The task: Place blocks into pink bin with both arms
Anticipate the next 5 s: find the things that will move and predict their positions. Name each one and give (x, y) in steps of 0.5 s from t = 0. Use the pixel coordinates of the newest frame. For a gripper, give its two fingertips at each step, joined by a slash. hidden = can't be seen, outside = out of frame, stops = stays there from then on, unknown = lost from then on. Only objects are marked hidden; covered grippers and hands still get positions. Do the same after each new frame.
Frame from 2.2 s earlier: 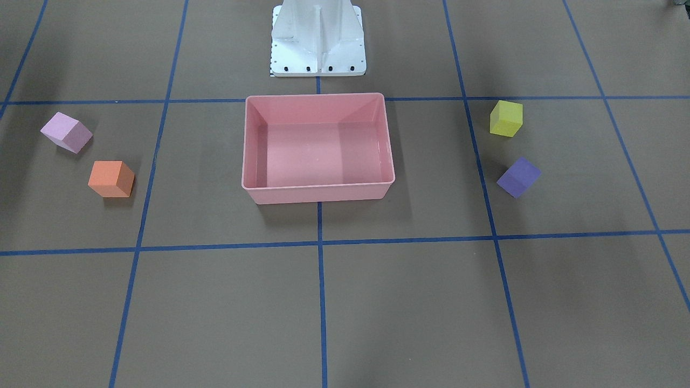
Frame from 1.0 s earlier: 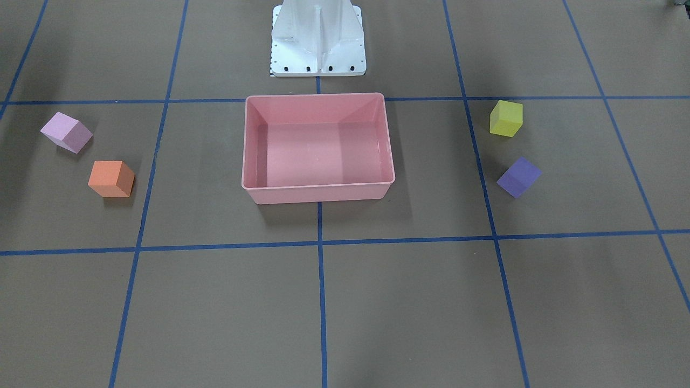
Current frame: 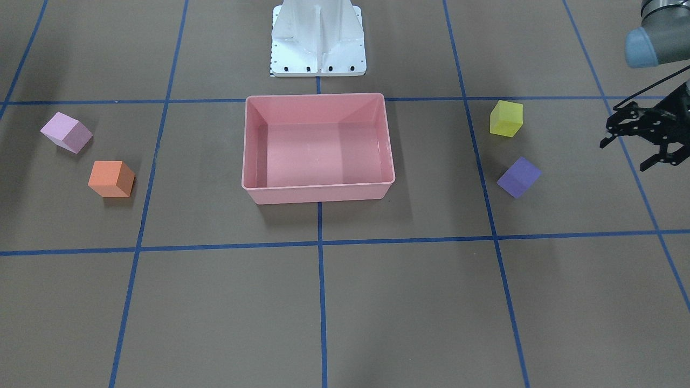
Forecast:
purple block: (519, 177) (519, 177) (518, 177) (516, 176) (513, 176) (505, 174) (441, 150) (377, 126) (356, 130) (341, 136) (328, 141)
robot's left gripper: (639, 168)/(601, 147) (564, 175)/(532, 150) (541, 179)/(510, 156) (536, 182)/(506, 160) (531, 183)/(501, 162) (516, 182)/(496, 168) (481, 166)/(460, 153) (387, 131)/(364, 119) (342, 116)/(314, 103) stops
robot's right gripper: outside outside outside outside outside outside outside outside outside (24, 159)/outside (110, 173)/(72, 173)

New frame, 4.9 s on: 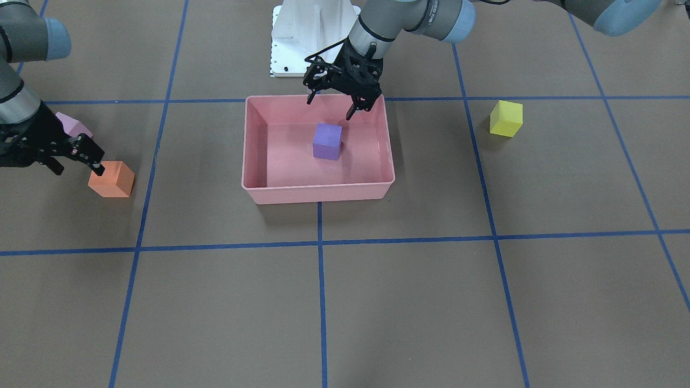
orange block: (111, 179) (111, 179) (116, 177) (121, 175) (176, 152) (232, 130) (268, 129) (284, 143) (299, 155) stops
yellow block: (506, 119) (506, 119) (506, 119) (506, 119) (506, 119) (506, 119) (506, 119) (506, 119) (506, 119) (506, 119) (481, 113)
robot's left gripper: (346, 118)/(311, 103) (347, 119)/(312, 105) (348, 119)/(313, 105) (376, 123)/(342, 106) (477, 133)/(443, 113) (563, 133)/(527, 115) (590, 124)/(553, 111) (561, 121)/(526, 112) (537, 118)/(503, 109) (528, 118)/(495, 111) (515, 125)/(490, 119)
robot's right gripper: (99, 173)/(61, 172) (130, 172)/(92, 172) (134, 177)/(99, 177) (136, 175)/(112, 174) (177, 159)/(152, 155) (253, 131)/(229, 125) (289, 123)/(252, 114) (256, 131)/(216, 125) (208, 130)/(165, 127) (169, 135)/(122, 133) (110, 136)/(59, 138)

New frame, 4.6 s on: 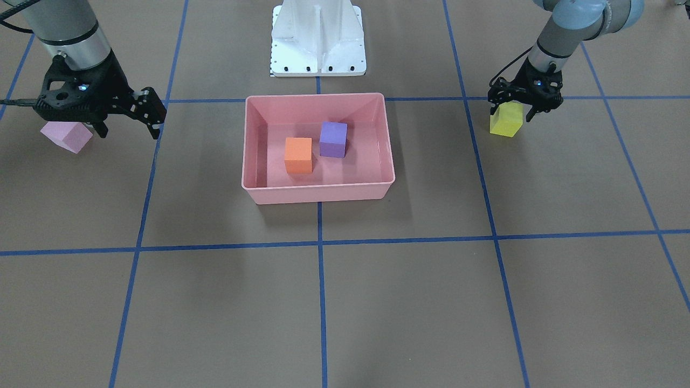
yellow block: (506, 119) (472, 111) (438, 104) (392, 112) (330, 154) (328, 163) stops
light pink block: (67, 133) (67, 133) (67, 133) (67, 133) (67, 133) (67, 133) (67, 133) (67, 133) (69, 133) (78, 136) (109, 141)
robot's left gripper: (526, 120)/(493, 114) (509, 123)/(488, 118) (479, 109)/(459, 101) (402, 106)/(378, 99) (354, 110)/(316, 104) (353, 109)/(311, 102) (353, 109)/(312, 101) (355, 111)/(313, 104) (364, 117)/(323, 110) (437, 134)/(397, 122) (555, 151)/(511, 135)
robot's right gripper: (156, 136)/(108, 135) (92, 135)/(40, 138) (56, 141)/(5, 146) (42, 138)/outside (41, 143)/outside (58, 141)/(23, 136) (70, 135)/(38, 128) (79, 135)/(48, 126) (82, 139)/(55, 132) (88, 145)/(68, 140) (113, 148)/(92, 142)

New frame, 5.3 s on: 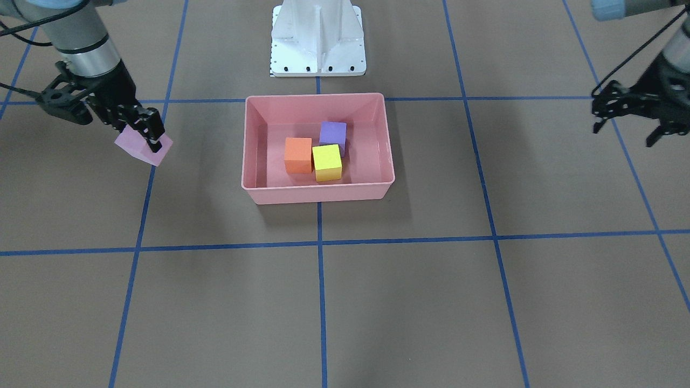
light pink block: (143, 143) (195, 137) (247, 131) (272, 129) (275, 131) stops
robot's left gripper: (647, 144)/(598, 131) outside outside outside outside outside stops
robot's right gripper: (158, 150)/(135, 142) (236, 125)/(210, 117) (272, 111)/(247, 104) (263, 113)/(224, 102) (171, 139)/(122, 131) outside outside outside outside stops

